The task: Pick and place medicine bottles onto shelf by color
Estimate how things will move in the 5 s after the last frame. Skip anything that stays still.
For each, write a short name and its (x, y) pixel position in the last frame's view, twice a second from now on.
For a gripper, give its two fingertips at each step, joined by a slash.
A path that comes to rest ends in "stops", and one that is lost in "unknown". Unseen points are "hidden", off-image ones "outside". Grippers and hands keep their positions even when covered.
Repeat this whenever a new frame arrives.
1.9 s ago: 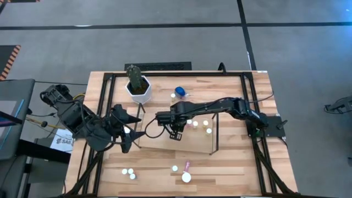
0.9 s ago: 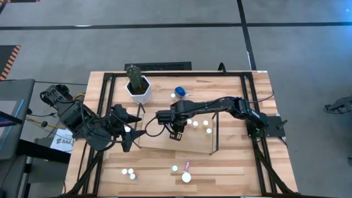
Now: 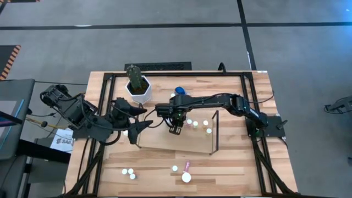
robot's left gripper: (148, 111)/(153, 121) (148, 110)/(154, 120) (148, 109)/(154, 118) (148, 108)/(154, 117) (148, 106)/(154, 115) (149, 107)/(155, 116) (150, 111)/(155, 120) (148, 119)/(152, 129) (149, 130)/(153, 139) (153, 141)/(158, 152) (151, 146)/(155, 157)
robot's right gripper: (179, 123)/(180, 119) (177, 125)/(179, 120) (177, 122)/(179, 118) (179, 122)/(180, 118) (178, 122)/(179, 118) (179, 121)/(181, 114) (183, 121)/(185, 112) (196, 146)/(200, 138) (193, 186)/(196, 176) outside/(184, 188) (189, 187)/(189, 175)

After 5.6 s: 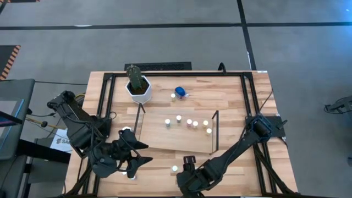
robot's right gripper: (185, 187)/(183, 174) (185, 186)/(183, 173) (185, 186)/(184, 174) (186, 187)/(185, 175) (186, 186)/(185, 173) (186, 185)/(185, 173) (185, 187)/(185, 175) (186, 188)/(186, 175) (189, 185)/(188, 173) (196, 189)/(201, 178) (201, 190)/(209, 177)

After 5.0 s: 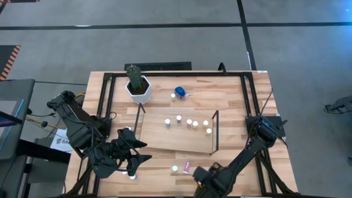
orange pill bottle with white cap: (200, 184) (200, 185) (201, 186) (201, 186) (201, 185) hidden hidden hidden (167, 140) (163, 141) (160, 140)
robot's left gripper: (147, 145)/(152, 156) (146, 143)/(151, 155) (146, 144)/(150, 156) (146, 144)/(149, 157) (146, 144)/(150, 156) (146, 143)/(150, 155) (146, 143)/(150, 155) (146, 143)/(150, 155) (147, 142)/(150, 154) (143, 143)/(146, 156) (140, 140)/(142, 152)
robot's right gripper: (201, 190)/(209, 177) (196, 195)/(209, 189) (193, 194)/(207, 193) (196, 192)/(210, 191) (197, 189)/(210, 188) (197, 185)/(208, 183) (200, 183)/(207, 182) (179, 166)/(186, 162) (161, 138)/(168, 133) (158, 136)/(164, 132) (155, 134)/(162, 130)

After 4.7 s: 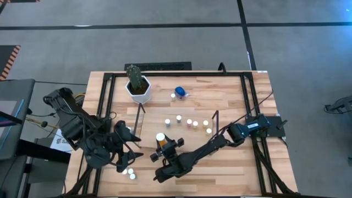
orange pill bottle with white cap: (162, 141) (158, 139) (155, 137) (152, 136) (151, 136) (149, 136) (148, 136) (143, 143) hidden hidden hidden
robot's left gripper: (141, 141)/(143, 154) (140, 139)/(142, 152) (139, 138)/(141, 151) (139, 138)/(141, 151) (139, 138)/(141, 151) (139, 138)/(141, 151) (139, 138)/(141, 151) (137, 137)/(140, 149) (137, 137)/(140, 149) (137, 137)/(140, 149) (139, 135)/(143, 146)
robot's right gripper: (156, 137)/(163, 133) (154, 132)/(161, 129) (149, 135)/(155, 131) (148, 135)/(155, 130) (144, 137)/(151, 131) (144, 137)/(149, 131) (142, 137)/(149, 130) (140, 146)/(144, 138) (139, 150)/(143, 141) (145, 149)/(147, 142) (164, 149)/(166, 141)

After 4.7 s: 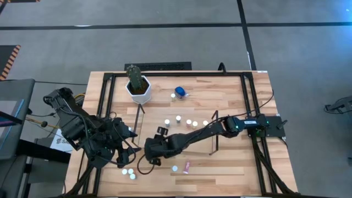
orange pill bottle with white cap: hidden hidden (182, 139) (178, 132) (180, 135) (180, 134) (178, 129) (171, 126) hidden hidden (154, 134)
robot's left gripper: (138, 136)/(141, 149) (143, 131)/(147, 142) (166, 137)/(168, 149) (175, 131)/(176, 144) (177, 123)/(179, 134) (177, 127)/(178, 132) (177, 126)/(179, 131) (166, 121)/(170, 126) (161, 137)/(166, 142) (153, 131)/(157, 137) (154, 129)/(159, 136)
robot's right gripper: (150, 148)/(153, 141) (172, 148)/(173, 139) (178, 147)/(180, 136) (173, 140)/(174, 128) (174, 142)/(175, 130) (175, 142)/(176, 131) (180, 141)/(180, 127) (214, 142)/(213, 129) (222, 148)/(220, 134) stops

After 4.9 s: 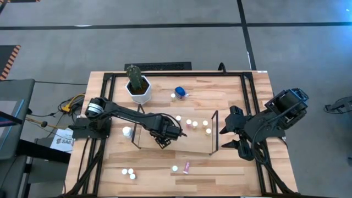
robot's left gripper: (154, 129)/(159, 135) (154, 127)/(160, 136) (157, 130)/(163, 139) (147, 128)/(153, 136) (140, 111)/(146, 120) (139, 102)/(145, 111) (139, 96)/(146, 104) stops
robot's right gripper: (223, 147)/(221, 133) (223, 147)/(221, 133) (216, 133)/(216, 121) (206, 95)/(210, 85) (190, 85)/(197, 79) (182, 92)/(188, 86) (178, 92)/(183, 86) (175, 93)/(180, 87) (175, 93)/(180, 88) (177, 93)/(183, 87) (179, 94)/(184, 87)

